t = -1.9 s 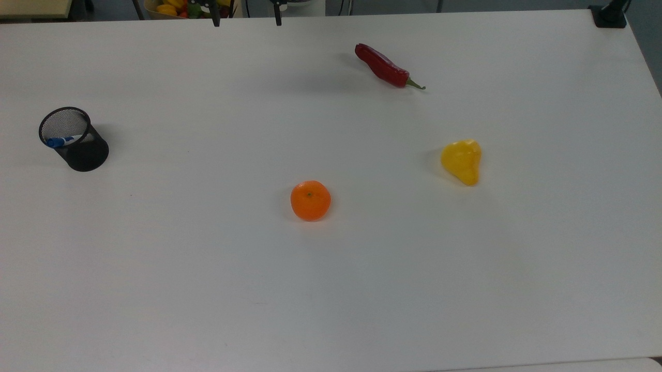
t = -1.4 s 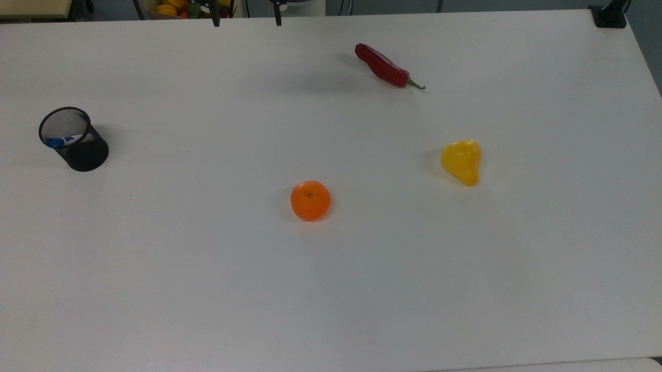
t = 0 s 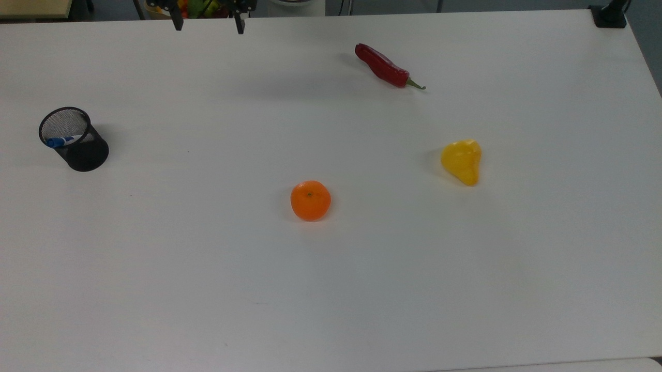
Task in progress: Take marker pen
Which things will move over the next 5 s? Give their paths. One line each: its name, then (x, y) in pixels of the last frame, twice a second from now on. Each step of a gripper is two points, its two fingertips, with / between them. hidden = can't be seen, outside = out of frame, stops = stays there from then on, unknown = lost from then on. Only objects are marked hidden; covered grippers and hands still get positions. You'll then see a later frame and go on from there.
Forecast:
blue and white marker pen: (70, 141) (70, 141) (70, 141) (70, 141) (70, 141) (70, 141) (70, 140) (62, 136) (27, 114) (48, 75) (145, 58)
gripper: (185, 31)/(241, 33) (131, 23)/(186, 32) (68, 44)/(121, 60) (28, 95)/(71, 113) (32, 123)/(58, 136) (35, 139)/(60, 151) (40, 143)/(64, 155) (48, 148)/(56, 152) (4, 117)/(13, 122) outside/(9, 79) (124, 60)/(134, 63)

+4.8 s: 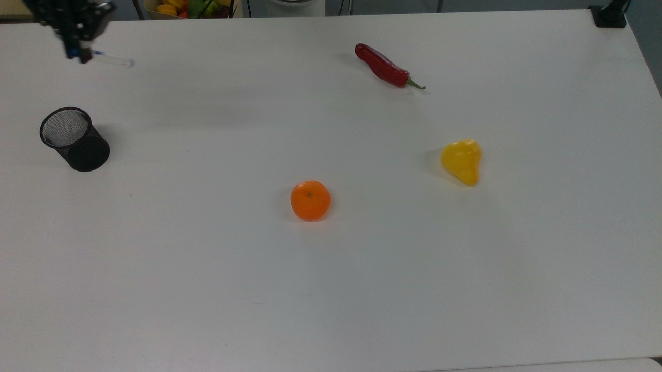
blue and white marker pen: (101, 57) (221, 59) (298, 80) (328, 113) (339, 131) (340, 138) (339, 144) stops
gripper: (76, 60)/(86, 64) (204, 69)/(214, 70) (301, 95)/(310, 94) (329, 139)/(338, 139) (339, 156)/(347, 156) (326, 157)/(357, 155) (315, 146)/(363, 143) (285, 77)/(337, 78) (256, 3)/(311, 6) outside (235, 6)/(292, 8)

